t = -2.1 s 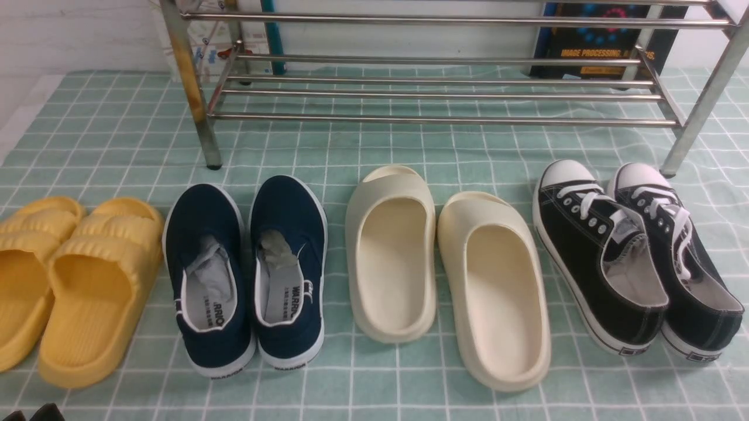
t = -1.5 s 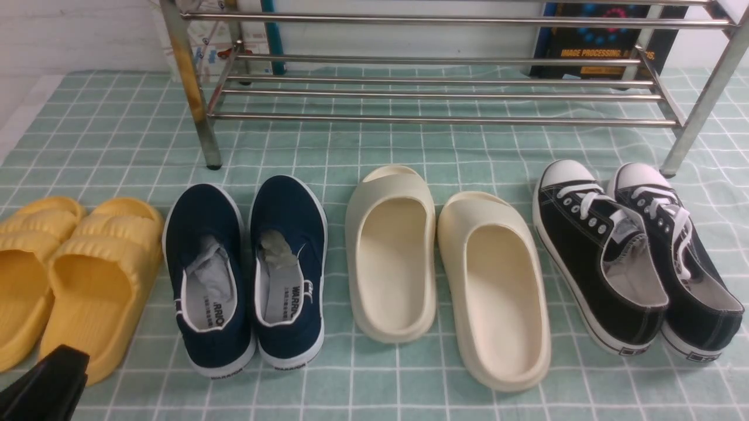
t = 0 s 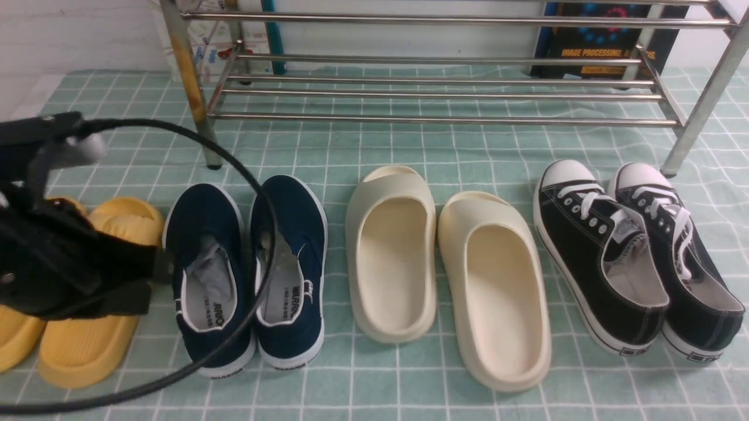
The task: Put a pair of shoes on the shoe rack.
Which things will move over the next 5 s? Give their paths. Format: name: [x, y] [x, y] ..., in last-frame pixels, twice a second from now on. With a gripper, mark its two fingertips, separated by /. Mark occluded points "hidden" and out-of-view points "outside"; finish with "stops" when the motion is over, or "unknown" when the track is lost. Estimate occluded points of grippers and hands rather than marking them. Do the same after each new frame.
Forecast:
navy slip-on shoe: [209, 278] [209, 278] [206, 278] [201, 254] [243, 164] [279, 114] [291, 88] [295, 80] [296, 89] [296, 89] [295, 80]
robot's left gripper: [145, 290]/[145, 290] [164, 318]/[206, 309] [187, 331]/[210, 325] [169, 273]/[172, 273] [218, 193]/[221, 192] [265, 126]/[268, 125] [278, 106]/[281, 105] [279, 99]/[286, 97] [251, 58]/[280, 50] [297, 136]/[302, 136] [304, 142]/[304, 142]

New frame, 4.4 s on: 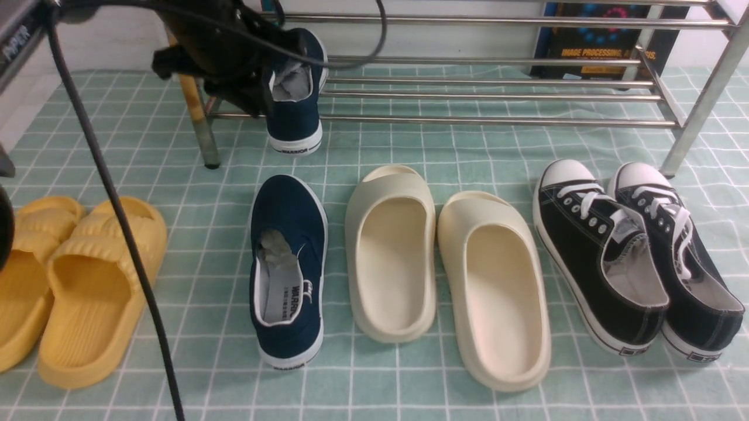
navy slip-on shoe: [296, 89] [296, 82] [294, 73] stops
navy slip-on shoe: [288, 271] [288, 271] [288, 271] [288, 271] [288, 271] [288, 271] [288, 271] [288, 272] [330, 190] [365, 114] [372, 80]
robot's left gripper: [276, 101]/[287, 99] [306, 149]/[306, 149] [288, 124]/[289, 124] [260, 92]/[294, 85] outside [176, 250]/[216, 250] [255, 306]/[288, 303] [273, 328]/[276, 328] [305, 172]/[306, 172] [348, 147]/[349, 147] [356, 125]/[357, 125]

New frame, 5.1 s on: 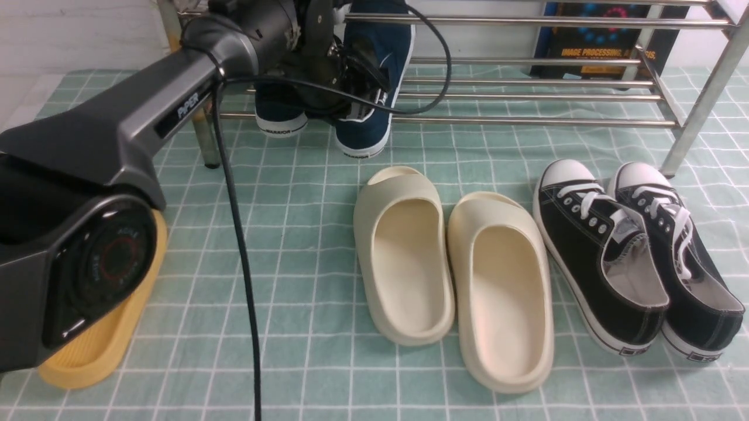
navy slip-on shoe: [373, 74] [369, 69] [366, 79] [367, 91] [367, 91] [367, 91] [367, 91] [367, 91] [367, 91] [367, 91] [364, 80]
robot's left gripper: [357, 116]/[358, 115] [339, 99]/[341, 98] [349, 108]/[353, 107] [349, 97]/[358, 93] [342, 94]/[365, 84] [336, 52]/[338, 52] [407, 158]/[407, 158] [413, 115]/[413, 115] [399, 90]/[399, 90] [375, 159]/[375, 159] [396, 135]/[396, 135]

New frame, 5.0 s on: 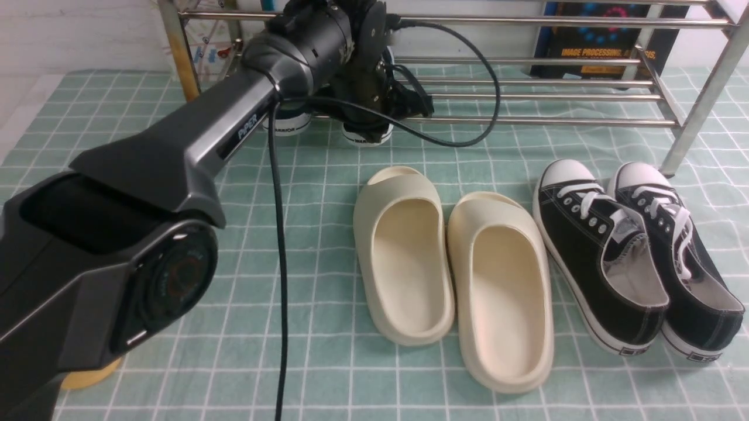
robot's left gripper: [396, 135]/[396, 135] [388, 110]/[388, 110] [347, 88]/[375, 86] outside [2, 78]/[13, 76] outside outside outside [5, 412]/[5, 412] outside outside

